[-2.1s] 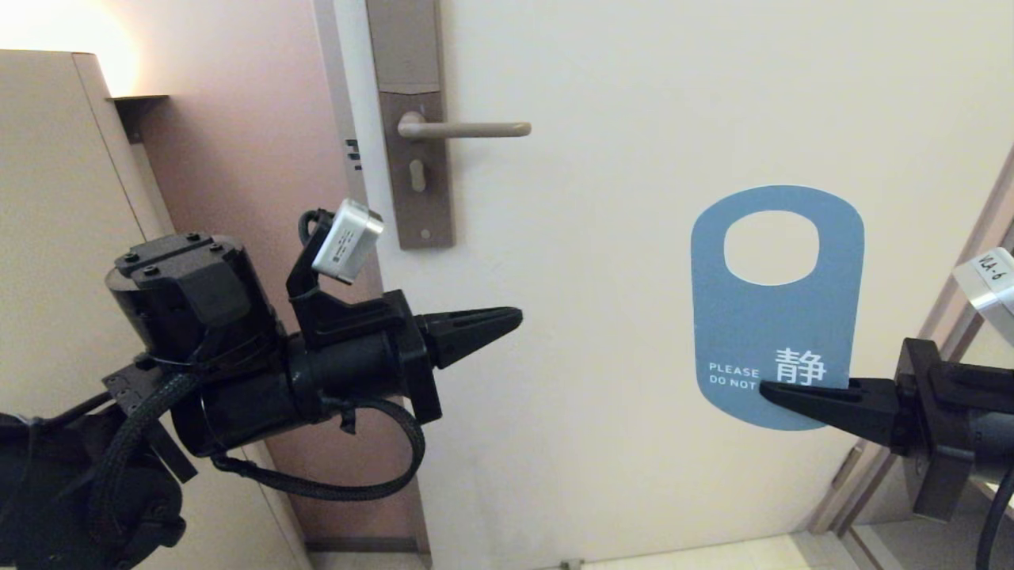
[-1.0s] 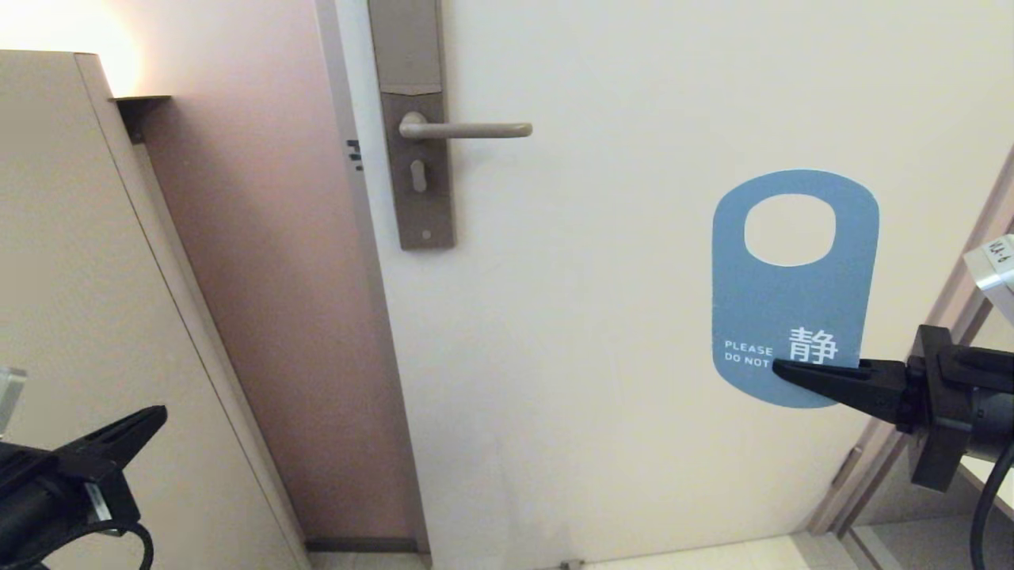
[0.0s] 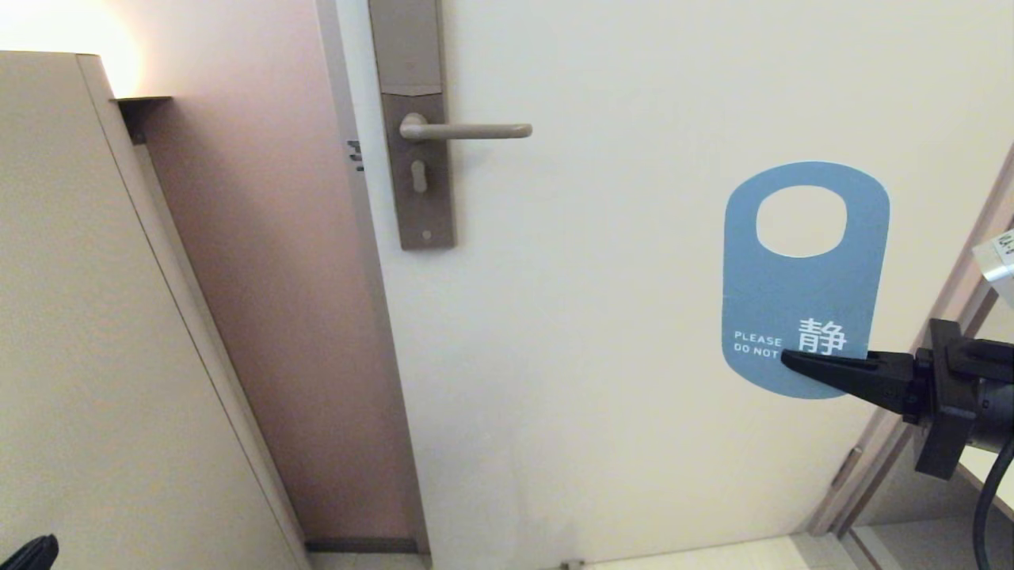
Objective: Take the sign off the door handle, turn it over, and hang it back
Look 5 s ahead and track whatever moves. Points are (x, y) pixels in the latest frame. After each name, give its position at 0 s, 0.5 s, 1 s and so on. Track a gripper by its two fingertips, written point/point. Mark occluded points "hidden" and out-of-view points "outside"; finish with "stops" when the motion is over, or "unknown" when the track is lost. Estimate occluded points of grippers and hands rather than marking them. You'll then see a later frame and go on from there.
two-sided door hanger sign: (805, 279) (808, 276) (813, 271) (805, 262) (798, 258) (788, 217) (772, 215) (767, 218) (768, 214) (760, 209) (749, 194)
robot's left gripper: (45, 550)/(48, 550) (6, 563)/(9, 563) outside outside outside outside outside outside outside stops
robot's right gripper: (784, 351)/(785, 349) (786, 348)/(787, 347) (793, 340)/(794, 339) (787, 331)/(788, 330) (782, 329)/(782, 328) (764, 286)/(765, 284) (749, 282)/(750, 280) (746, 284)/(747, 283) (747, 280)/(748, 279) (738, 275)/(739, 274) (729, 257)/(730, 256)

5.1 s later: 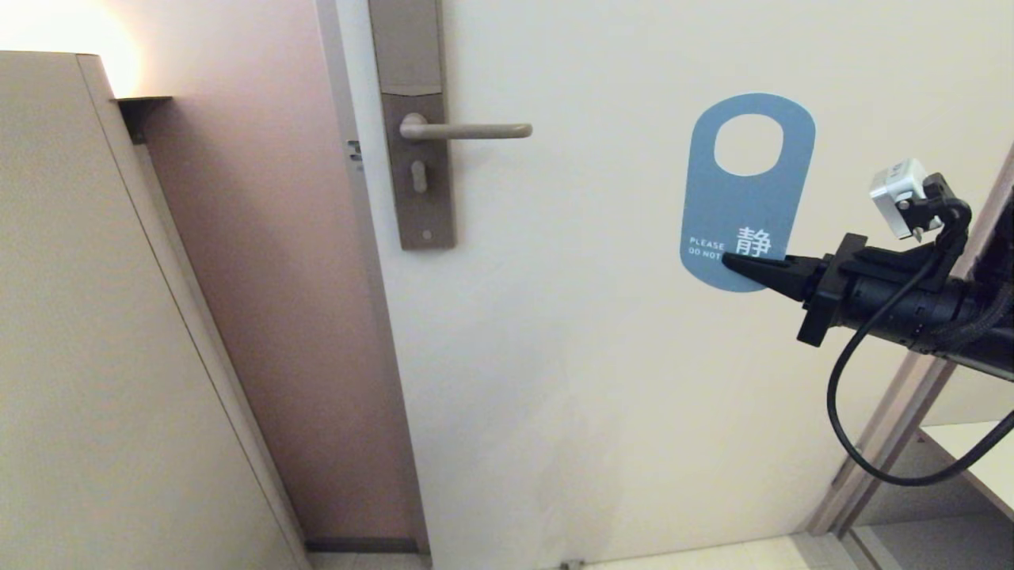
two-sided door hanger sign: (748, 192) (707, 172) (669, 155) (625, 164) (605, 161) (595, 175) (582, 175) (559, 166) (531, 170) (502, 169) (480, 172)
robot's right gripper: (727, 255)/(728, 254) (691, 231)/(693, 230) (660, 212)/(661, 211) (626, 218)/(628, 218) (609, 212)/(611, 211) (600, 222)/(601, 221) (592, 220)/(594, 219) (565, 209)/(567, 208) (537, 209)/(538, 208) (518, 216)/(520, 215) (497, 219)/(499, 218)

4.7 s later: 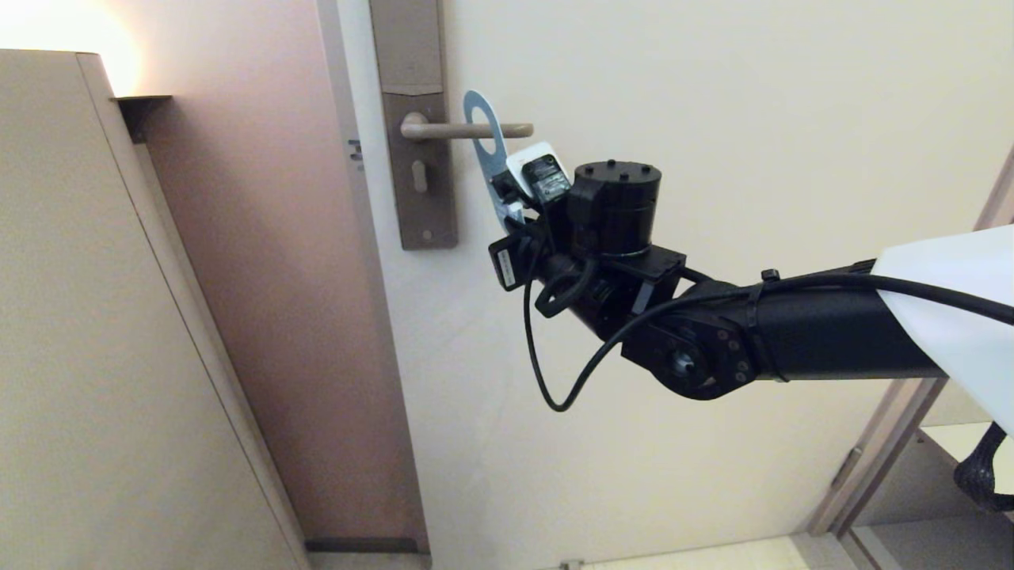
two-sided door hanger sign: (493, 166) (475, 174) (467, 179) (467, 179) (465, 180) (462, 181) stops
robot's right gripper: (511, 215)/(512, 214) (493, 221)/(494, 220) (487, 225)/(489, 224) (487, 230)/(489, 230) (483, 230)/(485, 229) (480, 237)/(482, 236) (472, 238)/(474, 237) (447, 242)/(486, 229) (428, 243)/(498, 222) (413, 243)/(502, 212) (423, 259)/(518, 226)

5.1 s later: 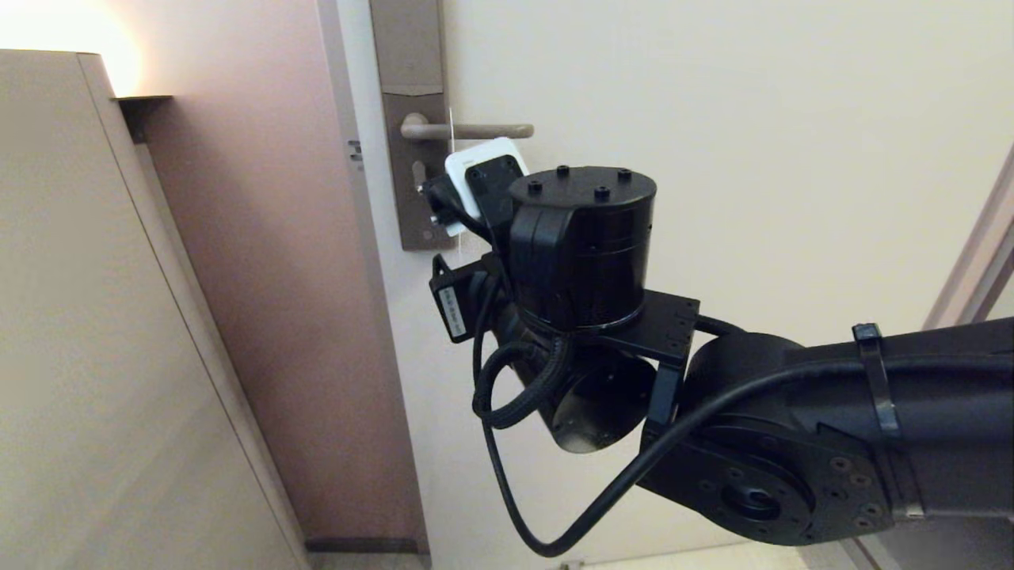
two-sided door hanger sign: (455, 182) (455, 182) (455, 182) (450, 182) (441, 182) (431, 182) (414, 185) stops
robot's right gripper: (438, 252)/(514, 226) (483, 230)/(485, 229) (477, 224)/(479, 223) (448, 211)/(450, 210) (412, 217)/(413, 217) (401, 208)/(403, 208) (402, 192)/(404, 192) (400, 203)/(402, 202) (405, 213)/(407, 212) (420, 220)/(421, 219) (442, 197)/(444, 196)

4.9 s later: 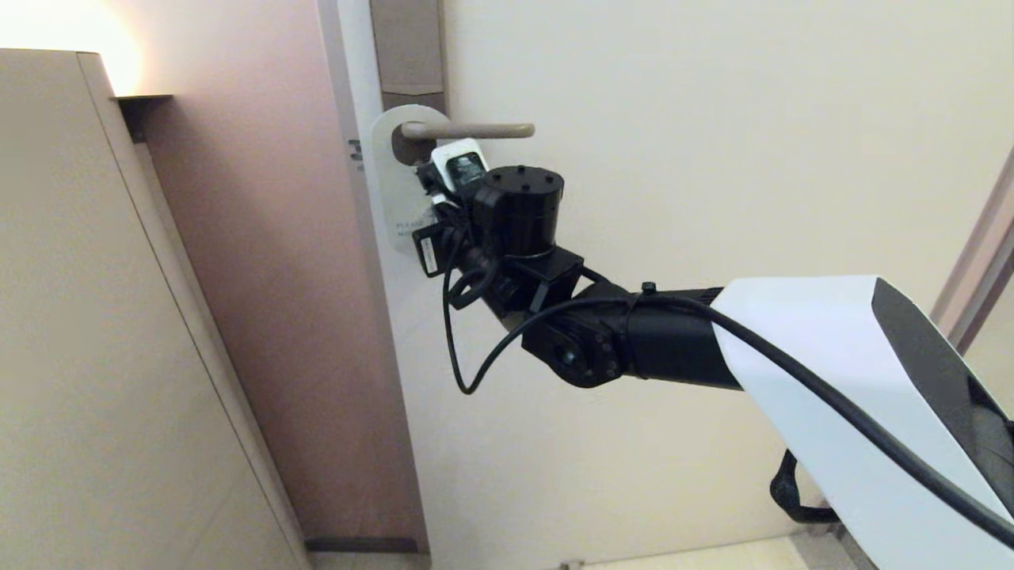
robot's right gripper: (440, 201)/(441, 200) (468, 202)/(470, 202) (566, 234)/(568, 233) (732, 248)/(735, 247) (921, 302)/(924, 302) outside outside outside outside outside outside

